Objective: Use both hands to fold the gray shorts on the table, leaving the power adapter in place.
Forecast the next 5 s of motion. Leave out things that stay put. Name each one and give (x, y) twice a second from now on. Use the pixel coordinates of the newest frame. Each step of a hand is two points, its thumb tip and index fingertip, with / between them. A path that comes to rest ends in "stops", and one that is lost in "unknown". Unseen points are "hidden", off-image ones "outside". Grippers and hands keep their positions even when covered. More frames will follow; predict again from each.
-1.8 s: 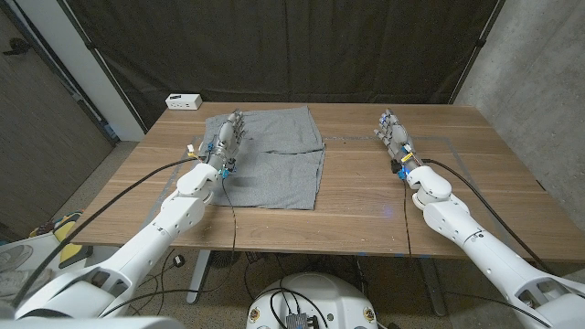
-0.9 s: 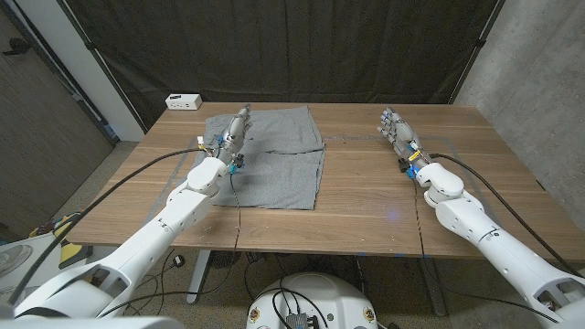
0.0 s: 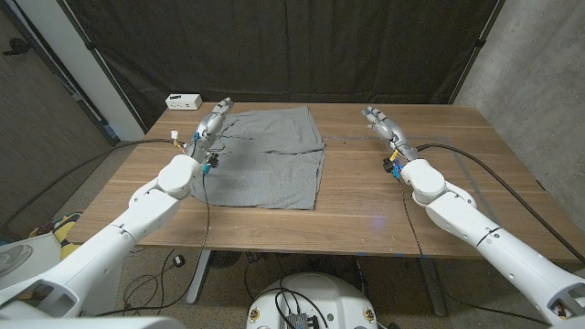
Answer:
left robot hand: (227, 112)/(232, 101) (229, 103)/(223, 97) (222, 107)/(215, 98) (217, 113)/(209, 103) (211, 119)/(203, 108) (207, 127)/(199, 114) (203, 139)/(198, 122) (198, 148)/(194, 128) (193, 157)/(191, 136) (187, 165)/(188, 143) (183, 173)/(184, 151)
right robot hand: (368, 126)/(363, 111) (346, 112)/(355, 103) (335, 115)/(339, 104) (323, 121)/(327, 108) (310, 127)/(315, 112) (303, 135)/(308, 121) (299, 145)/(303, 130) (297, 154)/(300, 137) (295, 162)/(298, 143) (293, 170)/(295, 151) (292, 179)/(291, 158)

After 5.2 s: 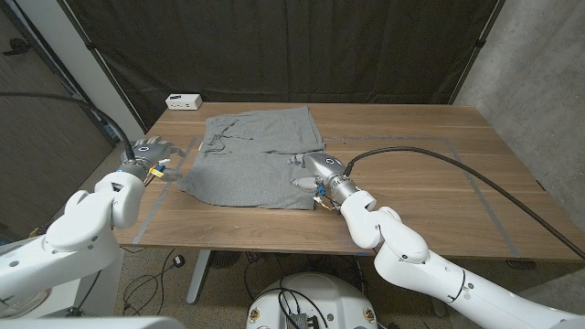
left robot hand: (181, 176)/(183, 154) (176, 186)/(178, 166) (172, 188)/(174, 170) (173, 190)/(176, 170) (176, 192)/(179, 169) (181, 194)/(185, 175) (186, 192)/(190, 177) (191, 189)/(195, 177) (194, 185)/(197, 175) (189, 178)/(193, 169) (185, 169)/(189, 163)
right robot hand: (292, 182)/(290, 161) (291, 192)/(287, 170) (291, 200)/(289, 178) (295, 203)/(292, 182) (299, 206)/(294, 186) (303, 207)/(297, 188) (305, 205)/(300, 190) (306, 202)/(303, 193) (306, 199)/(305, 193) (310, 195)/(311, 188) (316, 189)/(318, 181)

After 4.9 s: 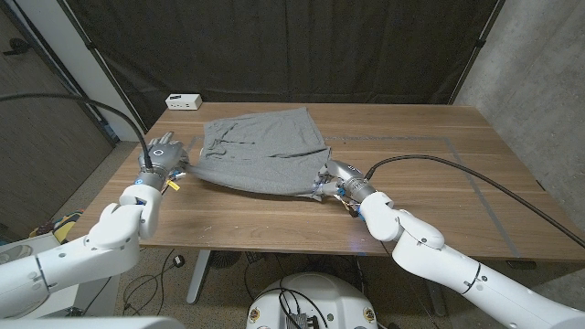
gray shorts: (261, 154) (262, 150) (263, 149) (264, 147) (264, 144) (261, 144) (259, 144) (258, 143) (252, 138) (247, 133) (243, 132)
left robot hand: (186, 171)/(189, 164) (183, 164)/(187, 156) (188, 155)/(192, 144) (191, 149)/(194, 139) (187, 147)/(190, 138) (180, 148)/(182, 141) (177, 150)/(179, 142) (173, 148)/(175, 141) (165, 146)/(164, 139) (157, 144)/(156, 137) (154, 136)/(153, 129)
right robot hand: (315, 190)/(317, 183) (321, 183)/(323, 175) (324, 175)/(325, 167) (324, 160)/(323, 153) (323, 145)/(322, 139) (319, 132)/(318, 126) (314, 120)/(312, 114) (304, 109)/(303, 102) (297, 98)/(295, 93) (292, 90)/(289, 85) (292, 91)/(289, 86)

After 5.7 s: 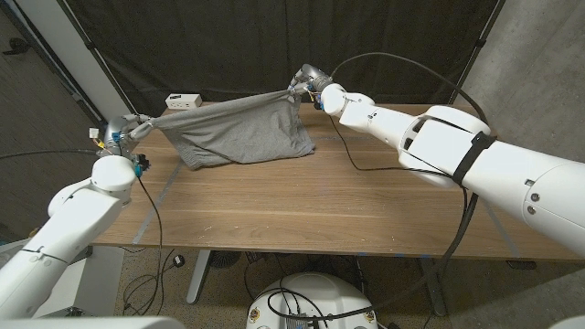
gray shorts: (238, 130) (235, 129) (232, 128) (229, 124) (230, 133) (230, 140) stops
left robot hand: (151, 125)/(150, 119) (151, 119)/(148, 113) (150, 115)/(146, 110) (149, 113)/(145, 108) (157, 114)/(148, 105) (163, 115)/(150, 103) (165, 114)/(150, 105) (171, 110)/(148, 106) (179, 110)/(146, 104) (188, 119)/(153, 109) (193, 133)/(159, 117)
right robot hand: (292, 92)/(290, 88) (292, 94)/(290, 90) (294, 96)/(292, 91) (299, 89)/(297, 84) (298, 88)/(297, 78) (297, 87)/(298, 74) (294, 89)/(299, 76) (285, 102)/(290, 94) (273, 107)/(275, 96) (266, 111)/(265, 98) (268, 123)/(262, 105)

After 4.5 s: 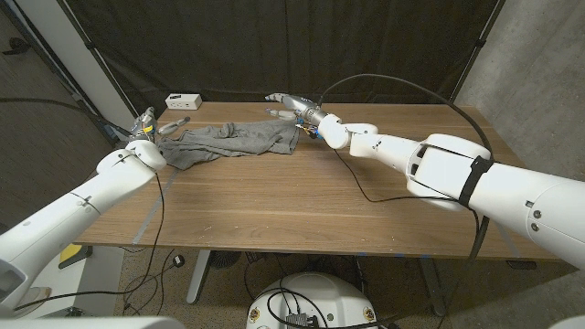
left robot hand: (188, 119)/(153, 109) (193, 133)/(159, 117) (187, 141)/(166, 123) (188, 146)/(173, 129) (190, 149)/(177, 133) (192, 150)/(179, 135) (193, 150)/(179, 137) (194, 150)/(179, 139) (194, 146)/(177, 138) (194, 138)/(178, 131) (197, 130)/(184, 121)
right robot hand: (266, 111)/(265, 98) (268, 123)/(262, 105) (270, 134)/(261, 116) (268, 143)/(260, 127) (268, 152)/(260, 136) (268, 157)/(261, 142) (267, 160)/(262, 144) (266, 162)/(263, 145) (268, 162)/(264, 145) stops

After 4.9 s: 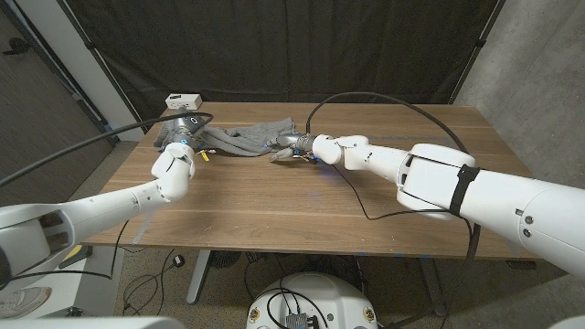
gray shorts: (227, 136) (228, 131) (230, 125) (236, 124) (242, 124) (248, 121) (251, 119) (255, 117) (259, 115) (261, 114) (266, 116)
left robot hand: (197, 133)/(183, 123) (200, 122)/(189, 111) (204, 111)/(196, 99) (214, 106)/(212, 95) (225, 103)/(230, 92) (234, 100)/(242, 90) (239, 97)/(248, 87) (252, 93)/(259, 83) (261, 93)/(268, 83) (265, 95)/(271, 85) (273, 99)/(280, 90)
right robot hand: (271, 160)/(267, 144) (271, 159)/(268, 143) (272, 157)/(269, 142) (274, 156)/(271, 141) (276, 154)/(273, 140) (277, 154)/(274, 139) stops

